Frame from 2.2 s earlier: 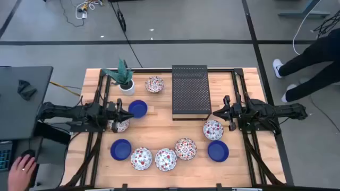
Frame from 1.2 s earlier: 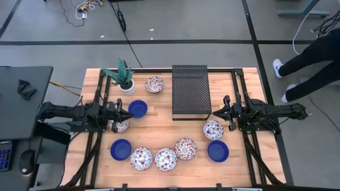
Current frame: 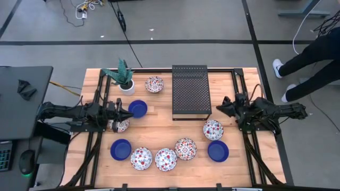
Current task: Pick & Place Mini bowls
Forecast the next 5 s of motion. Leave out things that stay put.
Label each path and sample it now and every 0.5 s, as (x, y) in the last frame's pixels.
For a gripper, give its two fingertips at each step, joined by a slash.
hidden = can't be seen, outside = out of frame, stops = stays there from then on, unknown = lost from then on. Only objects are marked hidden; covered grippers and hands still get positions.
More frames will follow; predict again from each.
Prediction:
white floral bowl: (213, 129) (213, 129) (213, 129) (213, 129) (213, 128) (215, 127) (220, 127) (229, 111) (203, 71) (186, 68) (183, 70)
robot's right gripper: (217, 108)/(217, 107) (224, 116)/(224, 116) (208, 131)/(208, 130) (207, 137)/(208, 131) (204, 138)/(206, 133) (208, 136)/(209, 133) (219, 136)/(219, 135) (225, 118)/(225, 118) (197, 82)/(197, 82) (181, 80)/(181, 80) (181, 79)/(181, 79)

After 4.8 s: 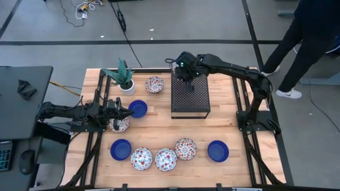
robot's right gripper: (182, 78)/(182, 78) (182, 78)/(182, 78) (182, 78)/(182, 78) (182, 79)/(182, 79) (183, 80)/(182, 79) (183, 81)/(182, 78) (182, 80)/(182, 74) (188, 110)/(188, 104) (212, 164)/(211, 158) (220, 166)/(220, 160) (219, 164)/(219, 163)

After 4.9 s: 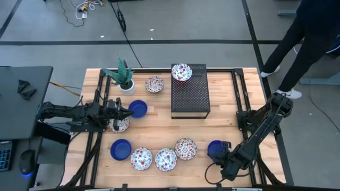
blue bowl: (218, 151) (215, 157) (201, 105) (198, 89) (198, 88) (199, 86) stops
robot's right gripper: (219, 163)/(219, 161) (217, 167)/(217, 167) (201, 115)/(201, 114) (199, 99)/(199, 99) (199, 96)/(199, 95) (199, 94)/(199, 91) (195, 113)/(196, 109) (198, 159)/(198, 157) (190, 162)/(188, 156) (187, 161)/(185, 156) (190, 161)/(189, 161)

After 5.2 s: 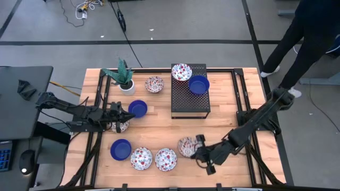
red patterned bowl: (189, 147) (186, 120) (183, 98) stops
robot's left gripper: (136, 115)/(136, 115) (136, 115)/(136, 115) (136, 115)/(136, 115) (136, 115)/(136, 115) (136, 115)/(136, 115) (135, 116)/(135, 116) (144, 131)/(144, 131) (143, 156)/(143, 156) (120, 163)/(120, 166) (122, 158)/(123, 162) (123, 159)/(124, 163)
robot's right gripper: (191, 158)/(191, 157) (185, 111)/(185, 111) (182, 108)/(182, 108) (182, 109)/(182, 107) (181, 109)/(182, 103) (184, 133)/(184, 127) (197, 159)/(196, 157) (198, 152)/(198, 151) (195, 146)/(195, 145) stops

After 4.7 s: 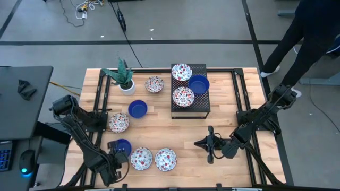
blue bowl: (121, 150) (121, 150) (121, 149) (120, 148) (128, 142) (149, 137) (163, 139) (177, 142) (178, 141) (179, 140) (191, 144)
robot's left gripper: (122, 158)/(123, 162) (124, 159)/(124, 163) (125, 158)/(126, 162) (124, 161)/(124, 161) (122, 152)/(122, 152) (164, 152)/(164, 152) (174, 151)/(174, 151) (175, 152)/(175, 152) (176, 152)/(176, 152) (177, 149)/(177, 149) (181, 148)/(181, 150)
robot's right gripper: (194, 144)/(194, 143) (194, 144)/(194, 143) (194, 144)/(194, 143) (194, 144)/(194, 143) (194, 144)/(194, 143) (194, 154)/(193, 153) (194, 148)/(193, 146) (193, 152)/(190, 145) (188, 154)/(185, 148) (185, 151)/(184, 147) (188, 151)/(188, 151)

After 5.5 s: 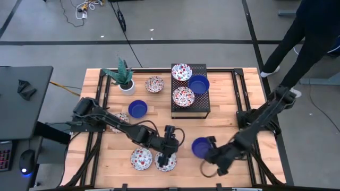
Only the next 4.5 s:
blue bowl: (202, 148) (203, 105) (202, 79) (201, 81) stops
robot's left gripper: (179, 141)/(177, 150) (180, 143)/(180, 150) (180, 143)/(180, 150) (180, 143)/(180, 150) (180, 143)/(180, 150) (180, 143)/(180, 150) (170, 146)/(170, 154) (143, 170)/(140, 178) (142, 167)/(140, 175) (144, 165)/(143, 171)
robot's right gripper: (205, 159)/(205, 159) (203, 116)/(203, 116) (198, 88)/(198, 88) (198, 91)/(198, 91) (198, 91)/(198, 89) (199, 92)/(200, 88) (194, 133)/(194, 132) (195, 144)/(195, 144) stops

